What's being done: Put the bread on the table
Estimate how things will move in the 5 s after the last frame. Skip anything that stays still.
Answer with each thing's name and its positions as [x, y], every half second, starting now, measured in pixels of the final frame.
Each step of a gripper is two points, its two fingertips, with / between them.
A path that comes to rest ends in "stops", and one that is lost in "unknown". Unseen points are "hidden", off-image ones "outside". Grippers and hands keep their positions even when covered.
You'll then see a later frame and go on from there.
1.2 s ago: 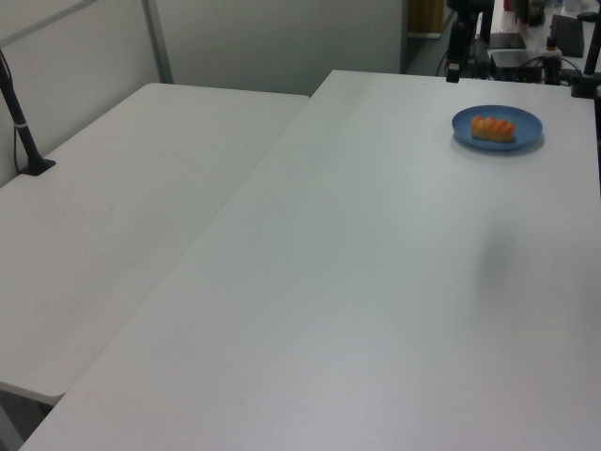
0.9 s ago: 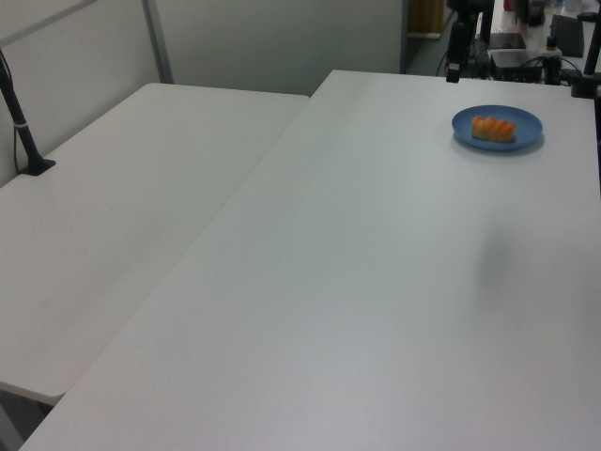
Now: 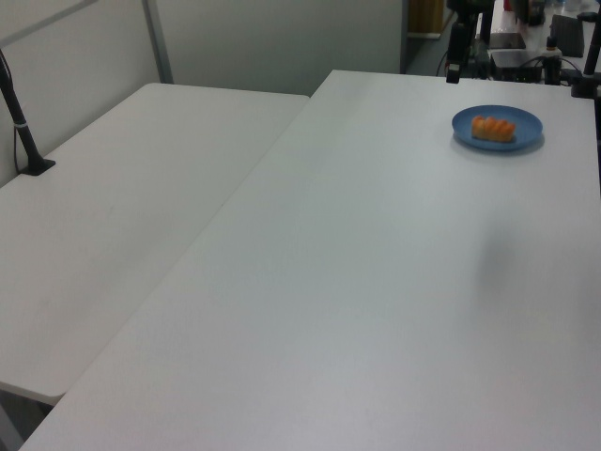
golden bread roll: [494, 130] [494, 130] [494, 130] [494, 130] [494, 130] [494, 130] [494, 130] [494, 130] [494, 130] [493, 127] [487, 106]
gripper: [459, 67]/[451, 84] [461, 65]/[451, 80] [467, 54]/[453, 68] [478, 58]/[459, 70] [487, 63]/[469, 77] [494, 81]/[480, 96] [498, 96]/[488, 111] [498, 110]/[488, 127] [498, 118]/[490, 134] [495, 124]/[492, 131] [490, 103]/[488, 109]

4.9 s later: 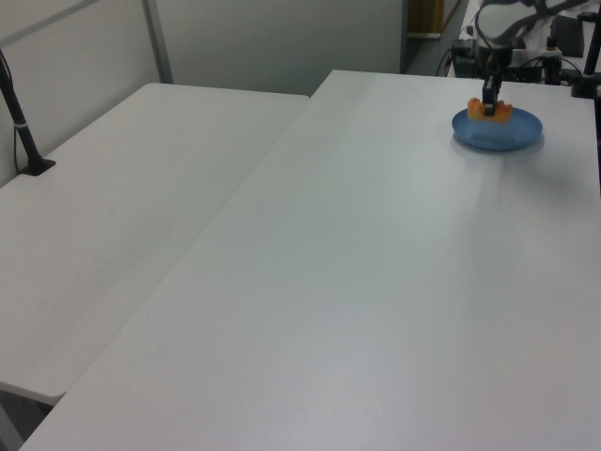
golden bread roll: [490, 111] [467, 81] [418, 87] [358, 153] [308, 240] [280, 305] [273, 326] stops
gripper: [492, 109]/[489, 115] [470, 79]/[468, 85] [420, 80]/[420, 86] [360, 149]/[359, 156] [304, 250]/[300, 260] [283, 307]/[279, 320] [279, 309]/[273, 331] [275, 272]/[266, 303] [344, 159]/[332, 184] [441, 67]/[422, 79] [468, 64]/[450, 77]

